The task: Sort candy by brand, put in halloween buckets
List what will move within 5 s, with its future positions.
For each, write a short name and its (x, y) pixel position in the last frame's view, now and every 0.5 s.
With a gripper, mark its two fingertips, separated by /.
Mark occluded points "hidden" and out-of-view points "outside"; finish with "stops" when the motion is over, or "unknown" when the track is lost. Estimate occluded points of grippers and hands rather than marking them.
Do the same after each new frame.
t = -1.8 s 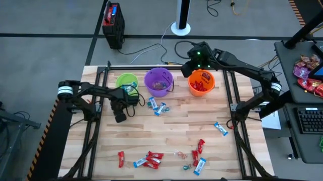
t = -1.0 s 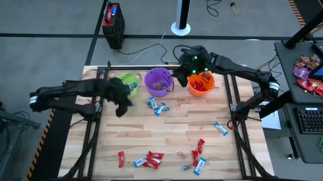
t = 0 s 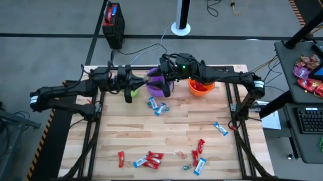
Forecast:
small clear-wrapped candy: (147, 78) (151, 76) (159, 72) (158, 74) (158, 81) (158, 85) (158, 85) hidden hidden hidden hidden
red candy bar: (121, 159) (121, 159) (121, 159) (121, 159) (121, 159) (121, 159) (121, 159) (121, 159) (119, 159) (128, 120) (131, 90)
robot's left gripper: (148, 81)/(148, 81) (148, 79)/(149, 81) (137, 82)/(138, 85) (132, 87)/(134, 88) (126, 94)/(129, 95) (123, 125)/(127, 125) (114, 153)/(118, 154) (119, 155)/(124, 156) (121, 154)/(122, 154) (131, 119)/(131, 120) (131, 83)/(131, 84)
robot's right gripper: (147, 84)/(147, 77) (148, 79)/(148, 79) (160, 73)/(160, 73) (159, 78)/(159, 77) (157, 77)/(158, 74) (156, 74)/(157, 71) (153, 74)/(155, 70) (151, 82)/(153, 78) (153, 85)/(155, 80) (152, 87)/(152, 83) (144, 95)/(143, 90)

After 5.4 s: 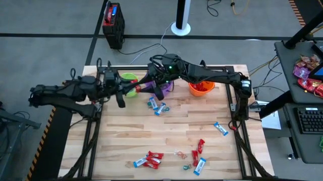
red candy bar: (136, 86) (139, 84) hidden hidden (201, 81) (200, 84) (199, 85) (199, 84) (199, 84) hidden hidden
small teal wrapped candy: (167, 109) (167, 109) (167, 109) (167, 109) (167, 109) (167, 109) (167, 109) hidden hidden hidden (159, 87)
robot's left gripper: (139, 82)/(139, 82) (141, 79)/(141, 80) (126, 70)/(130, 75) (115, 72)/(119, 75) (115, 72)/(120, 74) (122, 87)/(126, 90) (129, 107)/(131, 111) (126, 116)/(128, 120) (125, 114)/(127, 118) (124, 112)/(126, 116) (123, 98)/(126, 102)
robot's right gripper: (140, 91)/(138, 84) (139, 88)/(139, 87) (163, 74)/(163, 73) (196, 77)/(196, 76) (198, 83)/(201, 80) (182, 87)/(184, 84) (168, 114)/(168, 109) (170, 110)/(170, 106) (168, 111)/(168, 108) (168, 110)/(168, 110) (159, 84)/(159, 83)

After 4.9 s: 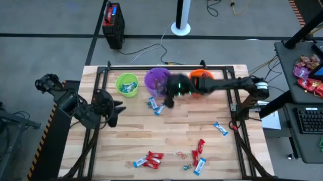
small teal wrapped candy: (159, 88) (159, 82) (158, 76) (159, 81) stops
red candy bar: (155, 155) (155, 155) (155, 155) (155, 155) (155, 155) (155, 155) (155, 155) (156, 154) (156, 151) (158, 134) (161, 110)
robot's left gripper: (123, 103)/(126, 107) (122, 88)/(125, 90) (116, 77)/(120, 79) (115, 77)/(119, 78) (122, 98)/(125, 102) (136, 137)/(136, 142) (151, 149)/(152, 154) (152, 151)/(153, 156) (153, 150)/(153, 151) (154, 138)/(154, 139) (159, 111)/(159, 111)
robot's right gripper: (160, 92)/(160, 92) (164, 75)/(164, 75) (162, 76)/(162, 76) (158, 77)/(158, 75) (160, 78)/(162, 75) (177, 99)/(178, 94) (187, 108)/(189, 103) (190, 110)/(192, 105) (188, 110)/(190, 105) (179, 112)/(180, 107) (168, 115)/(168, 110)

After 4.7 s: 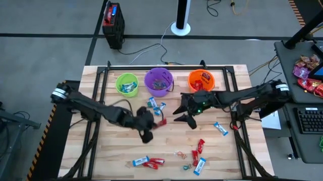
red candy bar: (159, 124) (161, 101) (163, 97) (164, 94) hidden (203, 80) (203, 81) (202, 82) hidden hidden hidden
red and white candy bar: (157, 161) (157, 161) (157, 161) (157, 161) (157, 161) (157, 161) (157, 161) (157, 161) (157, 161) (157, 150) (161, 120)
robot's left gripper: (157, 126)/(157, 126) (160, 103)/(160, 103) (161, 100)/(161, 101) (161, 98)/(162, 99) (153, 108)/(155, 112) (151, 118)/(152, 122) (152, 148)/(152, 153) (158, 159)/(157, 165) (158, 160)/(158, 163) (156, 154)/(156, 154) (160, 111)/(160, 111)
robot's right gripper: (174, 119)/(173, 113) (163, 110)/(163, 105) (160, 95)/(163, 91) (161, 94)/(161, 93) (195, 77)/(195, 77) (199, 78)/(203, 76) (193, 76)/(198, 72) (192, 79)/(197, 75) (193, 84)/(197, 80) (193, 84)/(198, 80) (178, 89)/(180, 83)

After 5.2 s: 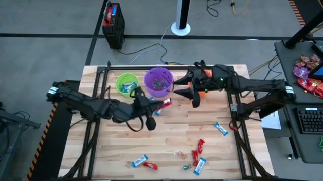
red and white candy bar: (164, 104) (161, 123) (156, 126) (156, 126) (156, 127) (158, 122) (159, 102) (162, 90) (166, 89) hidden hidden
robot's left gripper: (163, 102)/(163, 102) (162, 99)/(162, 99) (150, 129)/(150, 129) (153, 124)/(152, 126) (154, 123)/(152, 129) (153, 125)/(153, 126) (158, 98)/(158, 99) (162, 91)/(162, 92) (168, 93)/(169, 93) (173, 93)/(174, 94) (154, 92)/(157, 97)
robot's right gripper: (173, 91)/(172, 84) (170, 96)/(169, 89) (179, 112)/(180, 107) (176, 111)/(178, 106) (176, 110)/(177, 105) (176, 109)/(177, 104) (170, 102)/(172, 96) (168, 92)/(170, 86) (168, 91)/(170, 86) (169, 89)/(169, 88) (187, 75)/(188, 75)

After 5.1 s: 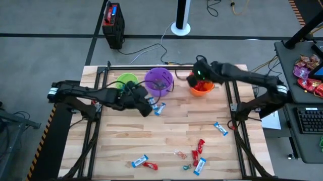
blue and white candy bar: (221, 129) (221, 129) (221, 129) (221, 129) (220, 129) hidden hidden (162, 106) (154, 100) (146, 93) (142, 89)
robot's left gripper: (147, 92)/(150, 97) (136, 93)/(140, 97) (136, 90)/(140, 95) (137, 88)/(140, 93) (137, 88)/(141, 93) (138, 87)/(141, 92) (151, 109)/(151, 114) (155, 111)/(154, 116) (164, 113)/(162, 121) (158, 114)/(158, 115) (138, 83)/(138, 84)
robot's right gripper: (196, 73)/(197, 72) (197, 81)/(202, 78) (212, 126)/(217, 123) (219, 130)/(225, 125) (218, 132)/(221, 127) (205, 127)/(206, 126) (176, 114)/(176, 114) (162, 111)/(162, 111) (161, 114)/(161, 113) (162, 109)/(162, 105) (174, 73)/(177, 70)

